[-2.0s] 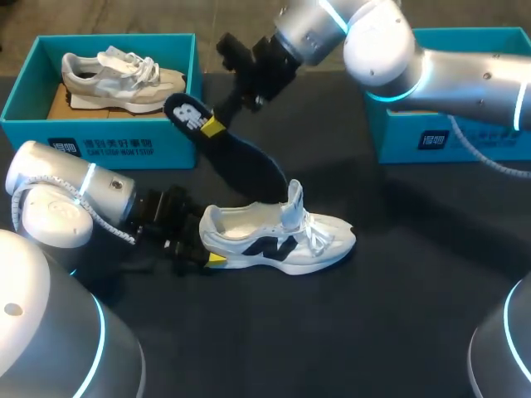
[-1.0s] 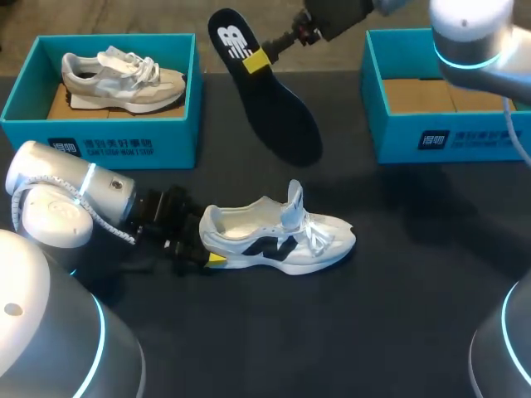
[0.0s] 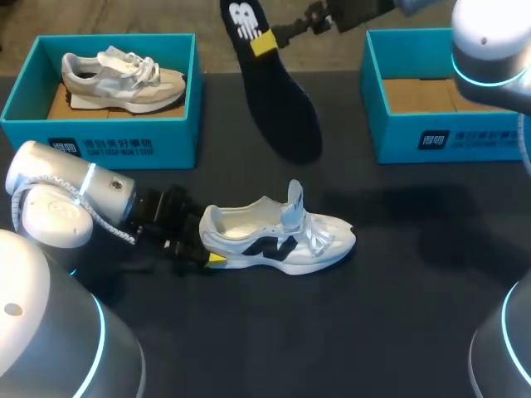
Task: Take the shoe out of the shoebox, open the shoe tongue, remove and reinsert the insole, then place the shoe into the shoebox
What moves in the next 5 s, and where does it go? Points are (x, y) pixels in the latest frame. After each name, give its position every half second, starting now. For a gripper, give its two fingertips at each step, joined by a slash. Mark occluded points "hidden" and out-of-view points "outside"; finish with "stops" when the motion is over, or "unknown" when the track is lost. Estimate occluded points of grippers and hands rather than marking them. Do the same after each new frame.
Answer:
black and blue insole: (272, 80) (291, 71) (304, 67) (319, 80) (333, 96) (338, 108) (340, 108) (340, 114) (340, 134) stops
robot's right gripper: (254, 50)/(254, 50) (274, 35)/(274, 36) (286, 22)/(286, 22) (300, 29)/(300, 29) (318, 46)/(318, 46) (324, 67)/(324, 67) (327, 64)/(327, 64) (330, 74)/(330, 74) (332, 94)/(332, 94) stops

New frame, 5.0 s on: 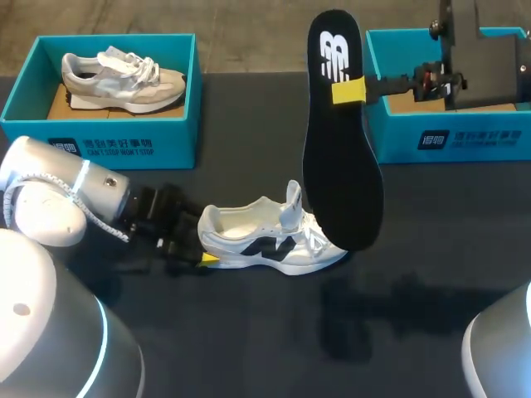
robot's left gripper: (222, 226)/(217, 260) (204, 225)/(197, 258) (204, 216)/(195, 251) (208, 202)/(200, 237) (210, 197)/(202, 234) (210, 197)/(203, 234) (210, 196)/(203, 233) (230, 178)/(224, 215) (252, 186)/(248, 220) (261, 201)/(259, 227) (262, 215)/(261, 218)

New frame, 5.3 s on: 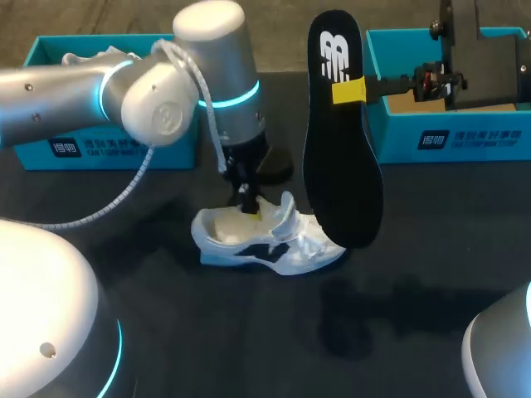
white sneaker with black logo: (270, 237) (263, 229) (254, 222) (251, 222) (262, 228) (267, 239) (267, 251) (267, 256) stops
robot's left gripper: (257, 217)/(256, 219) (251, 201)/(249, 202) (255, 197)/(252, 197) (255, 197)/(253, 197) (266, 199)/(264, 198) (278, 218)/(275, 217) (277, 231)/(274, 230) (282, 236)/(274, 233) (308, 210)/(266, 203) (302, 162)/(256, 161) (290, 144)/(243, 147)

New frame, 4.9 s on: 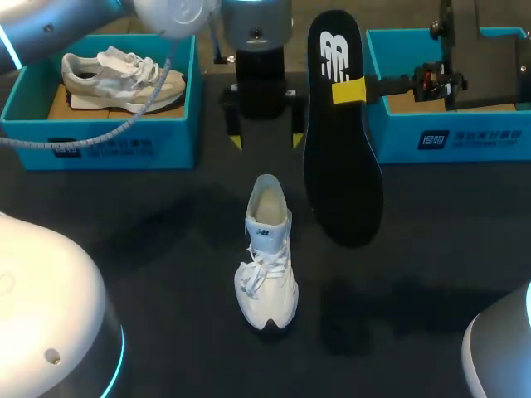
black and blue insole: (342, 136) (346, 125) (353, 106) (351, 82) (326, 76) (293, 79) (259, 82) (250, 88) stops
robot's left gripper: (290, 143)/(243, 146) (294, 143)/(247, 150) (282, 117)/(239, 139) (249, 82)/(216, 116) (227, 56)/(208, 98) (225, 64)/(221, 102) (227, 64)/(235, 100) (243, 71)/(248, 96) (254, 85)/(255, 87) stops
robot's right gripper: (333, 95)/(333, 95) (337, 90)/(337, 90) (347, 65)/(347, 66) (347, 38)/(347, 39) (324, 31)/(324, 32) (287, 31)/(287, 32) (260, 41)/(261, 42) (251, 48)/(251, 49) (249, 49)/(249, 51) (258, 48)/(266, 82) (291, 44)/(299, 83)

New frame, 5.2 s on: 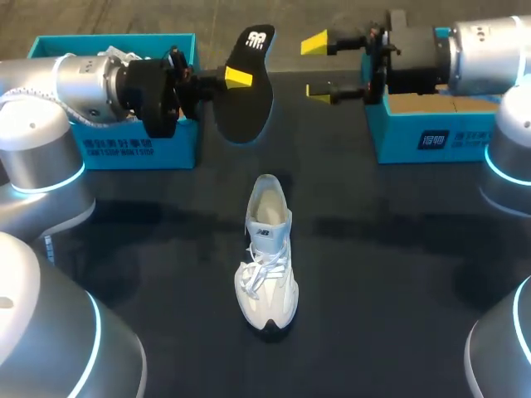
black and blue insole: (246, 86) (246, 85) (246, 84) (246, 83) (244, 75) (244, 68) (243, 64) (243, 70) (244, 80) (245, 89) (251, 108)
robot's left gripper: (251, 83)/(251, 85) (251, 79)/(252, 82) (251, 79)/(252, 82) (251, 79)/(251, 81) (251, 68)/(251, 71) (248, 65)/(248, 68) (246, 62)/(246, 64) (244, 55)/(243, 56) (245, 62)/(244, 61) (247, 68)/(247, 66) (256, 90)/(256, 88)
robot's right gripper: (302, 52)/(307, 89) (328, 53)/(332, 89) (329, 54)/(333, 89) (329, 54)/(333, 89) (329, 54)/(333, 89) (329, 54)/(333, 89) (329, 54)/(333, 89) (329, 54)/(333, 89) (329, 54)/(333, 89) (329, 54)/(333, 89) (322, 41)/(335, 78)

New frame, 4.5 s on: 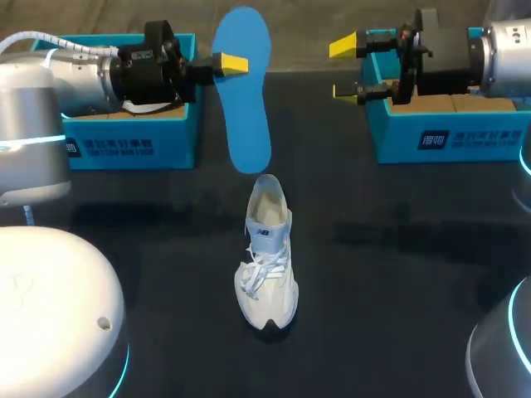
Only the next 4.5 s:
black and blue insole: (245, 89) (251, 108) (258, 114) (262, 114) (265, 109) stops
robot's left gripper: (247, 68)/(247, 66) (256, 90)/(256, 88) (262, 95)/(261, 93) (266, 94)/(266, 92) (267, 86)/(267, 83) stops
robot's right gripper: (329, 54)/(333, 89) (322, 41)/(335, 78) (295, 18)/(328, 54) (266, 20)/(317, 46) (242, 26)/(301, 42) (227, 30)/(290, 36) (223, 31)/(285, 34) stops

